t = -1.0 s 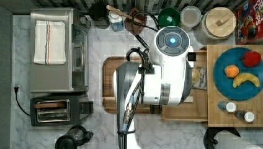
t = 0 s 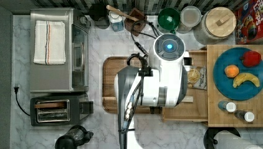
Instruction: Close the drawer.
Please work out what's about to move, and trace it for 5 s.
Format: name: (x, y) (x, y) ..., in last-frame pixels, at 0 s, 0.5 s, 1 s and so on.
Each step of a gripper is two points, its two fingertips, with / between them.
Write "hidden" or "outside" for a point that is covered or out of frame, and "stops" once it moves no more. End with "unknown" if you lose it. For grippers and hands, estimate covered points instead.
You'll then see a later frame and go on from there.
wooden drawer with black handle: (184, 85) (184, 85) (184, 85) (184, 85) (184, 85) (191, 85) (199, 85) (212, 85) (228, 85) stops
bag of chips: (189, 77) (189, 77) (189, 77) (189, 77) (189, 77) (195, 77) (202, 77) (212, 77) hidden hidden hidden
small cream-colored bar: (181, 99) (181, 99) (181, 99) (181, 99) (181, 99) (187, 99) (195, 99) (205, 99) hidden hidden hidden
gripper: (162, 77)/(151, 68) (147, 83)/(130, 75) (131, 80)/(124, 79) (133, 79)/(130, 78) (146, 83)/(142, 83) (160, 80)/(156, 81) (167, 78)/(164, 79) (181, 77)/(178, 78) (196, 78)/(193, 78) stops

